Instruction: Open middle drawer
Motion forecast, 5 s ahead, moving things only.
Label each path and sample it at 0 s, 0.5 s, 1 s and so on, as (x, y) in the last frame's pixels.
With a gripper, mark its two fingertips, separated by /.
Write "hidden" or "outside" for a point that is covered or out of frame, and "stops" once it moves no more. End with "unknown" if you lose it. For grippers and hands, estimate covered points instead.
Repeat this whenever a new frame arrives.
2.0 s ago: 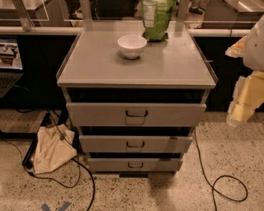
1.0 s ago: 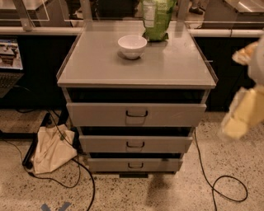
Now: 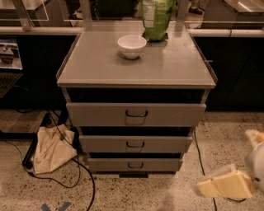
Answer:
robot gripper: (195, 190)/(247, 132) (183, 185)/(222, 147) (179, 175)/(210, 150) (179, 176)/(207, 153) (177, 171)/(197, 153) (173, 163)/(184, 153) (170, 155)/(171, 152) (166, 153)/(167, 150) (163, 151)/(164, 148) (160, 142)/(161, 139) (157, 134)/(159, 131)

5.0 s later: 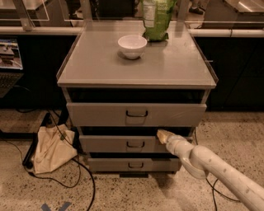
grey drawer with black handle: (135, 133) (135, 133) (135, 133) (135, 133) (135, 134) (135, 137) (135, 139) (135, 148) (135, 152) (135, 154) (135, 160)
robot gripper: (157, 134)/(159, 131) (156, 132)/(158, 129) (155, 132)/(156, 129) (153, 133)/(155, 131) (152, 135)/(153, 132) (152, 137)/(154, 134) (154, 141)/(155, 138) (157, 149)/(158, 146) (158, 151)/(159, 148) (155, 157)/(156, 154) (154, 161)/(156, 158)

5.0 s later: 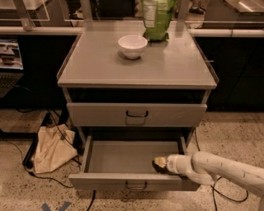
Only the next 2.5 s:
robot gripper: (154, 161)/(156, 158) (156, 162)/(158, 159) (158, 163)/(160, 160) (164, 157)/(166, 154) (172, 149)/(174, 146) (166, 150)/(181, 146)

